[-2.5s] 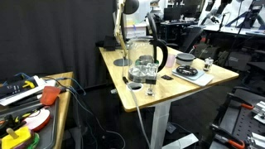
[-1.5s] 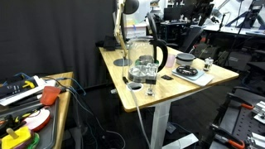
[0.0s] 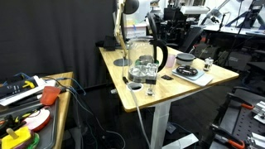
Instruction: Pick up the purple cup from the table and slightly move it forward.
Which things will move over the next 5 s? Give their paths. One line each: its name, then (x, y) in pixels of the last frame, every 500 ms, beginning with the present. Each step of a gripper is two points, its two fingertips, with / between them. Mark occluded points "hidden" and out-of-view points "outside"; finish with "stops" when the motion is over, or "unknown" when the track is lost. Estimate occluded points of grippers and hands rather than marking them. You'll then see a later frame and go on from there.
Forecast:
black two-finger gripper: (171, 34)/(183, 37) (168, 40)/(180, 41) (166, 43)/(178, 44) (164, 46)/(177, 46) (161, 50)/(174, 50) (159, 54)/(172, 53) (159, 57)/(171, 55) (159, 58)/(170, 57) (161, 57)/(169, 56) (163, 56)/(167, 55) (165, 54)/(167, 54)

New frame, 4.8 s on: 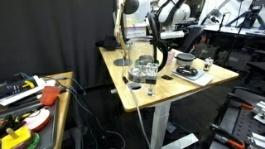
black two-finger gripper: (164, 55)/(166, 55) (165, 52)/(167, 52) (166, 50)/(168, 50) (166, 50)/(168, 50) (165, 50)/(168, 50) (165, 50)/(167, 50) (165, 50)/(167, 51) (165, 53)/(167, 53) (165, 51)/(168, 52) (165, 51)/(167, 52) (164, 54)/(167, 55)

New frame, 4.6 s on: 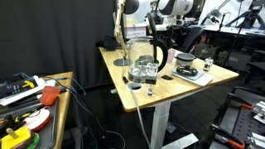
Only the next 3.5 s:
translucent purple cup: (170, 56) (169, 60) (168, 62) (167, 64) stops
black two-finger gripper: (165, 51)/(167, 52) (164, 55)/(166, 56) (163, 57)/(166, 58) (163, 59)/(165, 60) (163, 59)/(165, 60) (160, 60)/(168, 58) (159, 51)/(169, 48) (160, 40)/(170, 38)

